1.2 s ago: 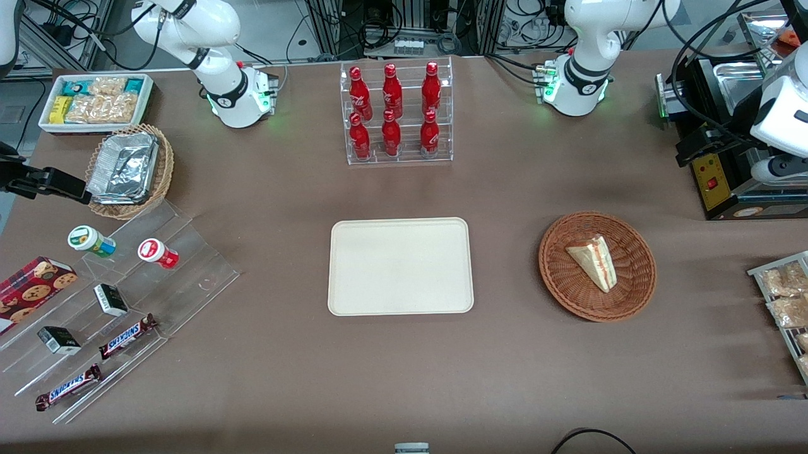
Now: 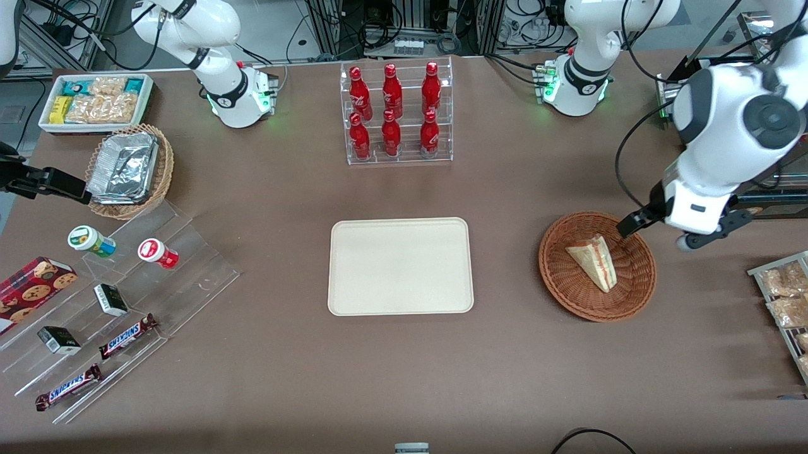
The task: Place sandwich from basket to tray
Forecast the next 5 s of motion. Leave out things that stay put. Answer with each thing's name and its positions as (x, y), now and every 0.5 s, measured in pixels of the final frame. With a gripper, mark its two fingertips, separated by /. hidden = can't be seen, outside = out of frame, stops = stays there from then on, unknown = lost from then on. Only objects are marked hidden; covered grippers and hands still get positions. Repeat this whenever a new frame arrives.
triangular sandwich: (595, 262) (595, 262) (595, 262) (595, 262) (596, 263) (574, 266) (514, 264) (446, 260) (428, 265) (425, 271) (427, 272)
right gripper: (654, 230)/(674, 240) (623, 245)/(643, 254) (600, 256)/(621, 262) (593, 261)/(613, 257) (593, 263)/(609, 257) (569, 264)/(585, 260) (506, 263)/(523, 262) (438, 263)/(455, 263) (420, 269)/(436, 269) (417, 274)/(434, 274) (416, 275)/(437, 275)

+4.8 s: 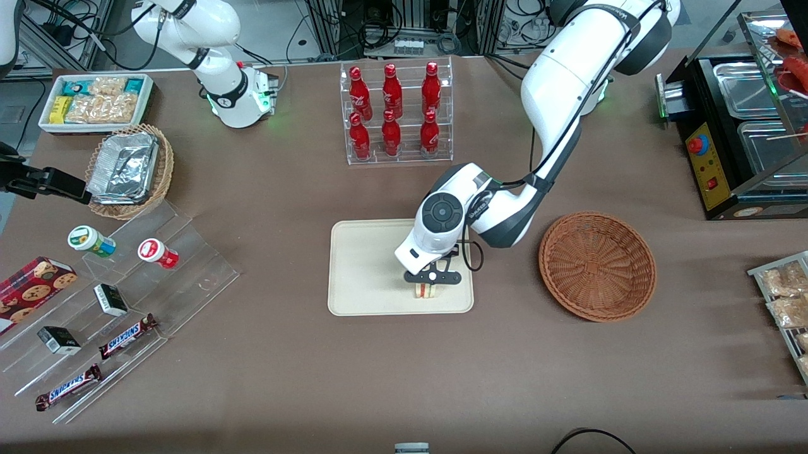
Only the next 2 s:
right gripper: (418, 275)/(434, 275) (414, 275)/(439, 275) (452, 267)/(477, 268) (516, 267)/(542, 269) (606, 277)/(631, 281)

